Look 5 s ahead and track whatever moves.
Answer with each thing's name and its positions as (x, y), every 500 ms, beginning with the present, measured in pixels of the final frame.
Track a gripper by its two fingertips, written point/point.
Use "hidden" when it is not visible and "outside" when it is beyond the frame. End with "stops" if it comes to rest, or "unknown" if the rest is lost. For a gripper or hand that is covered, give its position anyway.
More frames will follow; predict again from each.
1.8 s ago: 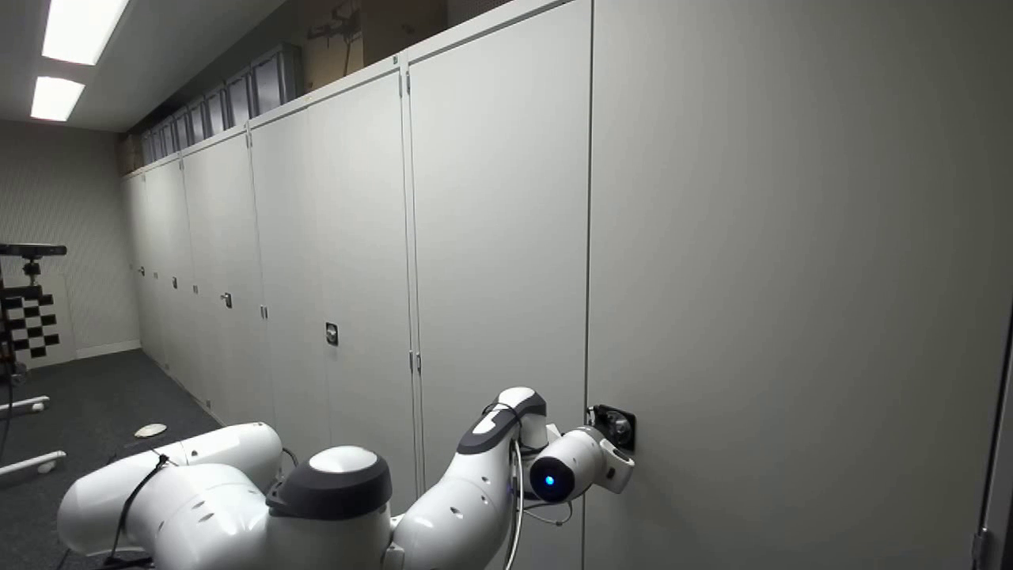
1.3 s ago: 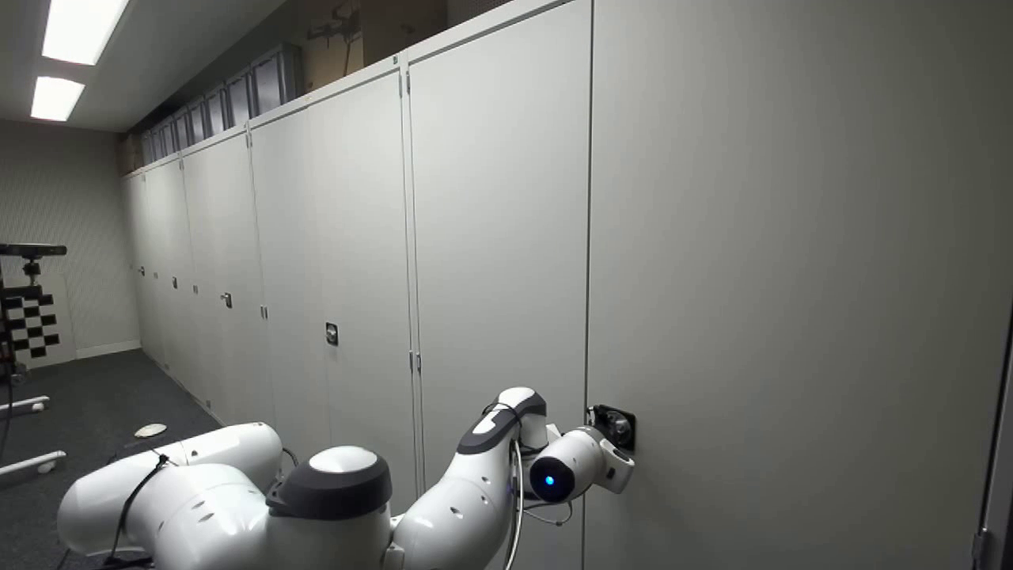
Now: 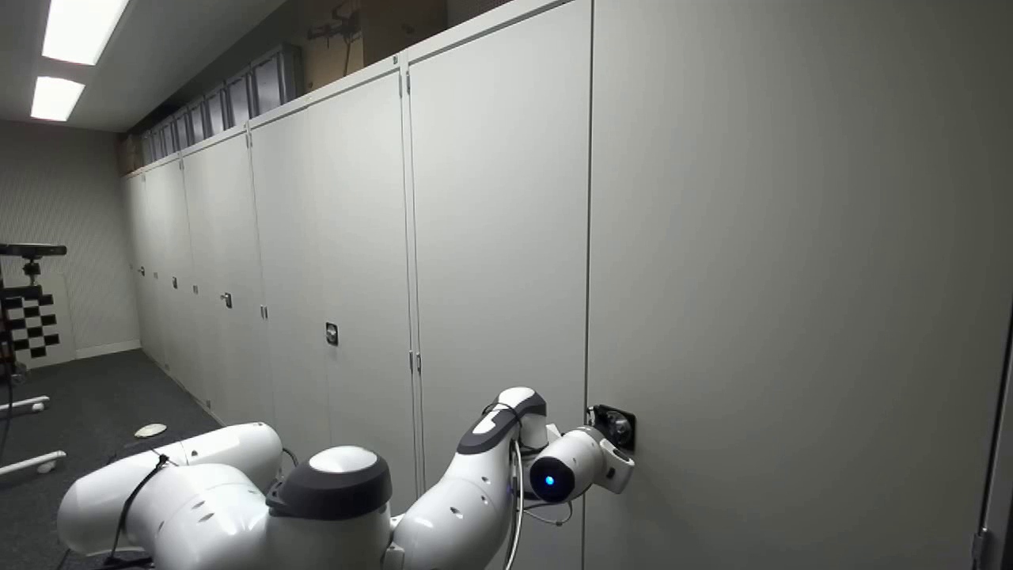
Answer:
gripper: (617, 435)/(612, 422) (617, 435)/(612, 422) (620, 438)/(615, 424) (621, 456)/(609, 422) (620, 459)/(607, 421) (621, 448)/(612, 423) (619, 437)/(614, 424) stops

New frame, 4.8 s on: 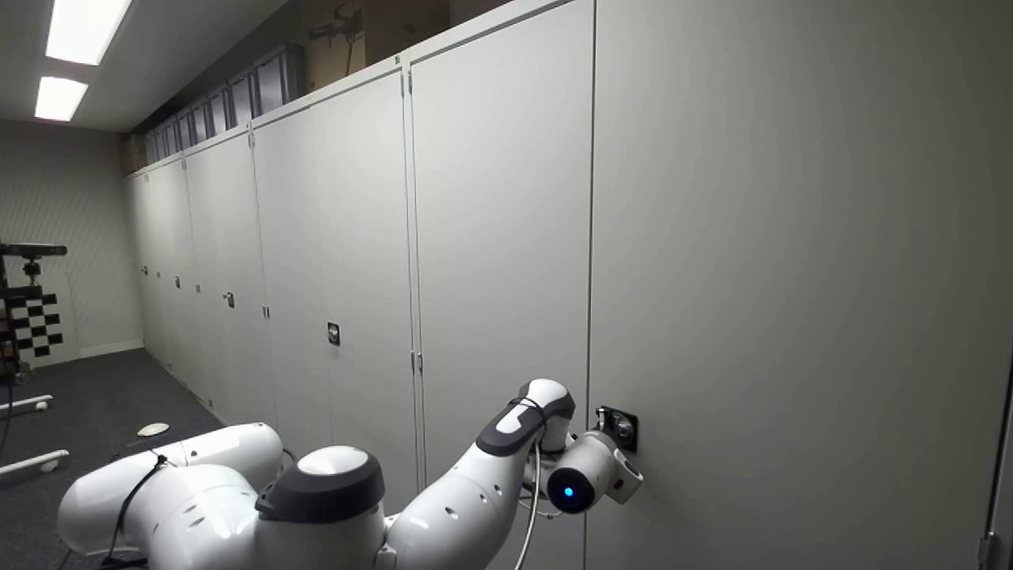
gripper: (616, 437)/(614, 424) (615, 437)/(614, 425) (613, 437)/(613, 425) (613, 437)/(613, 425) (612, 437)/(613, 425) (612, 437)/(613, 425) (613, 437)/(613, 420) (612, 438)/(610, 402) (606, 440)/(605, 402) (587, 438)/(584, 399) (593, 444)/(585, 403)

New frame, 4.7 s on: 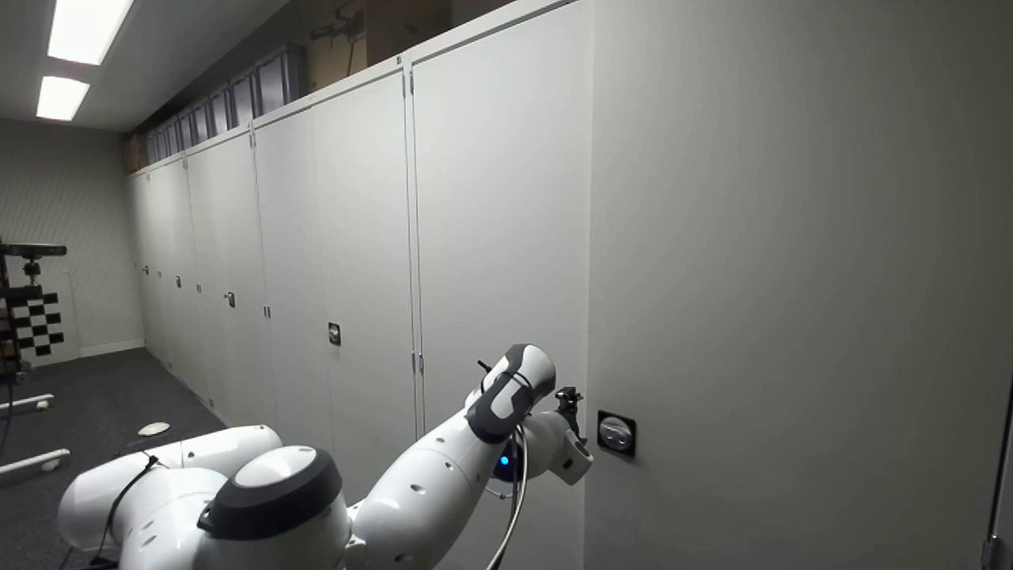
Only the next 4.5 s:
gripper: (583, 440)/(579, 400) (605, 446)/(591, 405) (604, 436)/(581, 399) (587, 408)/(560, 380) (565, 390)/(535, 371) (554, 378)/(523, 370) (539, 375)/(506, 367) (518, 371)/(483, 363) (519, 375)/(484, 372) (518, 376)/(483, 376)

